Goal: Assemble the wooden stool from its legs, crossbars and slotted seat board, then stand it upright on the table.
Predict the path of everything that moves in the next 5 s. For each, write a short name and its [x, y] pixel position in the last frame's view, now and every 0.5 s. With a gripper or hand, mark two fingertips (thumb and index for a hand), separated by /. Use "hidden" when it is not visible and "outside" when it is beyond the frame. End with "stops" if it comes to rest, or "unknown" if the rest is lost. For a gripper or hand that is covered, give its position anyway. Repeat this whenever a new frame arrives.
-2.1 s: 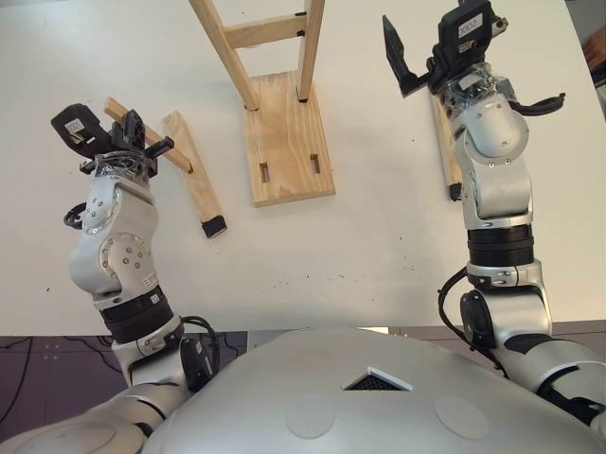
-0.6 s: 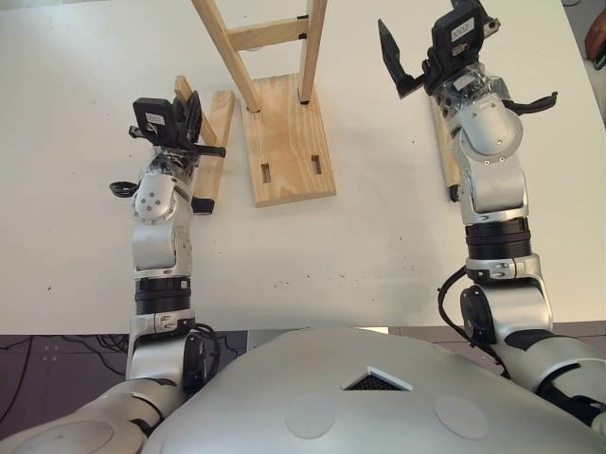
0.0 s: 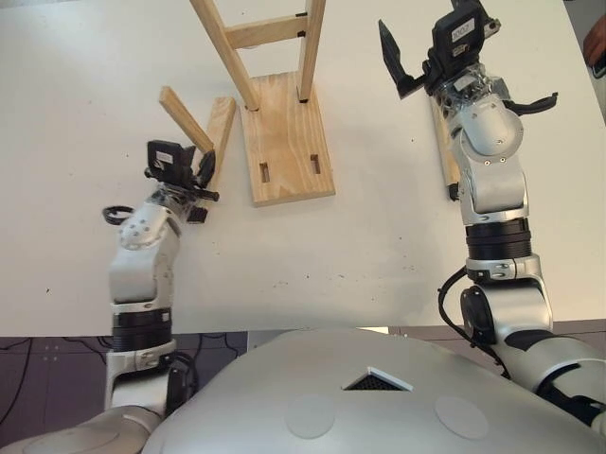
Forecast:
wooden leg with black taped end: [212, 159] [210, 159] [211, 159] [189, 129] hidden hidden [320, 45] [312, 49] [325, 60] [357, 77] [362, 88]
short wooden crossbar: [187, 120] [189, 121] [191, 122] [155, 93] hidden hidden [133, 62] [133, 62] [133, 62] [134, 64] [136, 67]
left gripper: [194, 147]/[212, 150] [185, 143]/[208, 153] [195, 174]/[221, 182] [171, 161]/[198, 163] outside outside [292, 62]/[323, 84] [286, 62]/[318, 84] [261, 37]/[295, 51] [237, 28]/[270, 30] [249, 99]/[277, 107]
right gripper: [380, 20]/[452, 0] [381, 21]/[453, 0] [377, 24]/[447, 0] [396, 5]/[467, 0] outside outside outside outside outside [346, 53]/[353, 24] [353, 78]/[356, 47]

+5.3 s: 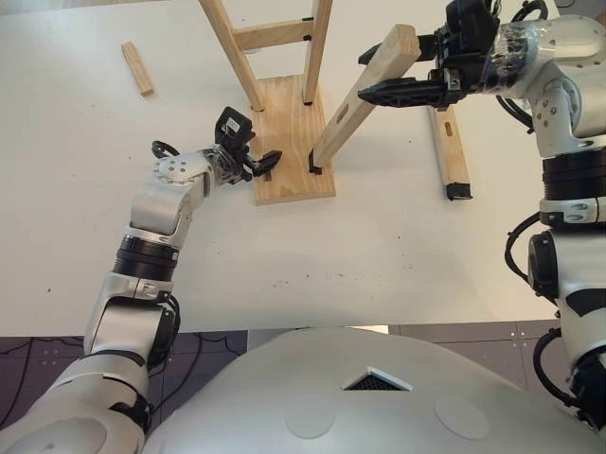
slotted wooden seat board with attached leg frame: [285, 104] [286, 103] [287, 102] [285, 103] [283, 105] [281, 104] [286, 90] stops
wooden leg with black taped end: [365, 95] [375, 95] [382, 96] [371, 100] [347, 105] [341, 110] [361, 80] [365, 72] stops
wooden leg with black taped end: [448, 138] [449, 138] [450, 138] [449, 137] [445, 136] [445, 135] [452, 135] [452, 136] [459, 137] [475, 93] [494, 18]
left gripper: [256, 142]/[281, 152] [257, 139]/[285, 147] [259, 137]/[288, 144] [259, 138]/[288, 144] [259, 141]/[287, 147] [242, 136]/[273, 143] [135, 101]/[168, 99] [99, 103]/[129, 95] [113, 95]/[144, 85] outside outside
right gripper: [358, 94]/[358, 61] [371, 99]/[369, 65] [383, 102]/[379, 70] [368, 108]/[364, 76] [335, 115]/[331, 82] [332, 149]/[341, 123] [419, 31]/[440, 26] outside [437, 123]/[464, 120] outside outside
human hand: outside outside outside outside outside [580, 55]/[576, 42] outside outside [584, 40]/[578, 25] outside outside

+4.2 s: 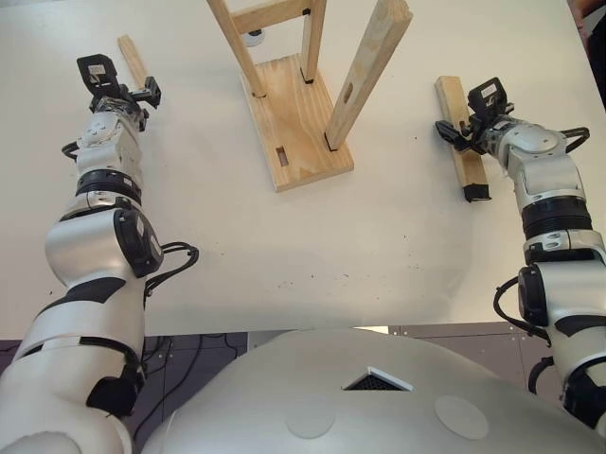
short wooden crossbar: [134, 63] [133, 62] [133, 61] hidden hidden hidden [144, 71] [165, 95] [203, 130] [205, 139] [205, 138]
wooden leg with black taped end: [463, 138] [483, 63] [498, 3] hidden hidden hidden [122, 45] [147, 103] [187, 138] [169, 87] hidden
left gripper: [121, 87]/[151, 78] outside outside outside outside outside [102, 86]/[132, 94] [121, 137]/[147, 149] [163, 172]/[178, 185] [163, 150]/[176, 156] outside

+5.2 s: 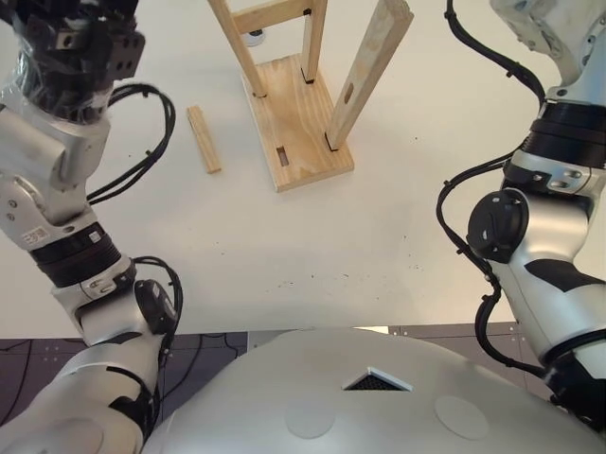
wooden leg with black taped end: hidden [165, 120] [151, 138] [149, 168] [150, 166] [132, 167] [151, 160] [166, 148] [169, 126] [180, 133] [182, 131]
left gripper: outside [189, 122]/[203, 143] [143, 154]/[171, 180] [98, 184]/[116, 206] [126, 197]/[151, 189] [109, 188]/[142, 186] [129, 188]/[158, 186] [147, 179]/[172, 183] [143, 145]/[161, 170] [105, 146]/[126, 173] [157, 131]/[200, 144]
right gripper: outside outside outside outside outside outside outside [381, 0]/[412, 0] [380, 0]/[412, 0] [377, 0]/[408, 0] [369, 0]/[399, 0]
human hand: outside outside outside outside [582, 34]/[572, 11] [589, 28]/[578, 27] [589, 30]/[578, 28] [589, 30]/[579, 27] [589, 26]/[580, 22] outside outside

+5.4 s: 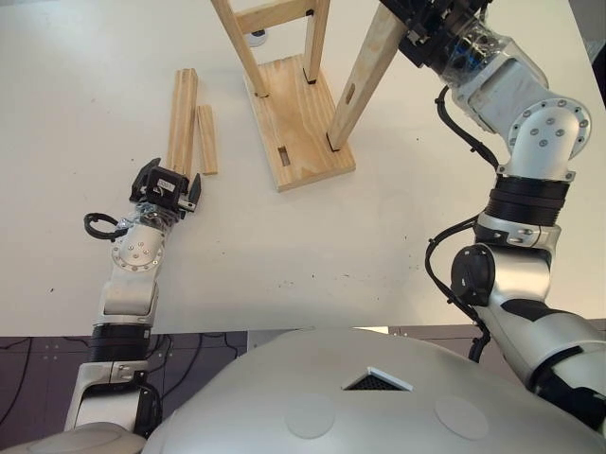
short wooden crossbar: [207, 140] [209, 141] [209, 140] [219, 141] [222, 143] stops
wooden leg with black taped end: [182, 131] [184, 132] [187, 131] [201, 134] [205, 136] [206, 139] [208, 143] [206, 143] [205, 143] [200, 140] [185, 122]
left gripper: [158, 158]/[199, 174] [170, 160]/[197, 169] [174, 157]/[189, 177] [188, 158]/[205, 167] [186, 163]/[204, 169] [180, 168]/[198, 174] [176, 173]/[190, 176] [170, 171]/[195, 178] [169, 174]/[199, 183] [177, 183]/[201, 185] [137, 138]/[165, 160]
right gripper: [362, 0]/[392, 0] [362, 0]/[392, 0] [359, 0]/[389, 0] [354, 0]/[383, 0] [352, 0]/[379, 0] [348, 0]/[376, 0] [344, 0]/[371, 0] [339, 0]/[367, 0] stops
human hand: outside [582, 40]/[576, 26] [584, 38]/[577, 23] [584, 38]/[578, 23] [592, 45]/[587, 32] [598, 50]/[594, 40] outside outside outside outside outside

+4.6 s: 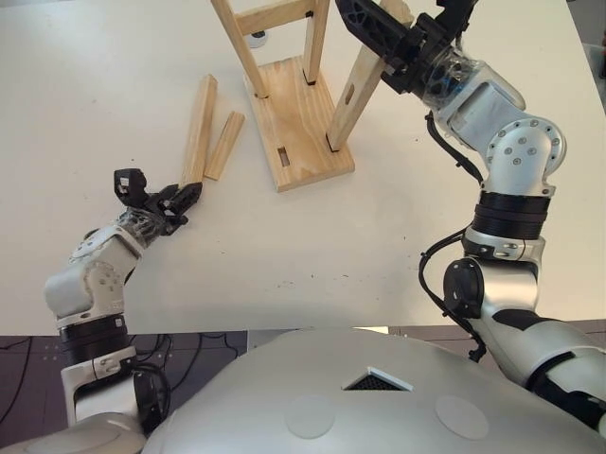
wooden leg with black taped end: [198, 138] [182, 118] [181, 117] [182, 111] [183, 105] [143, 32] [246, 44] [295, 67] [336, 69] [408, 53] [480, 36]
left gripper: [178, 184]/[202, 184] [127, 126]/[155, 154] [142, 111]/[181, 106] [154, 119]/[187, 114] [165, 127]/[193, 121] outside [237, 0]/[317, 0] [273, 10]/[341, 17] [273, 35]/[336, 52] [242, 60]/[294, 75] [210, 84]/[252, 98]
right gripper: [335, 0]/[364, 0] [334, 0]/[364, 0] [329, 3]/[373, 0] [332, 2]/[386, 0] [336, 0]/[400, 0] outside outside outside outside outside outside

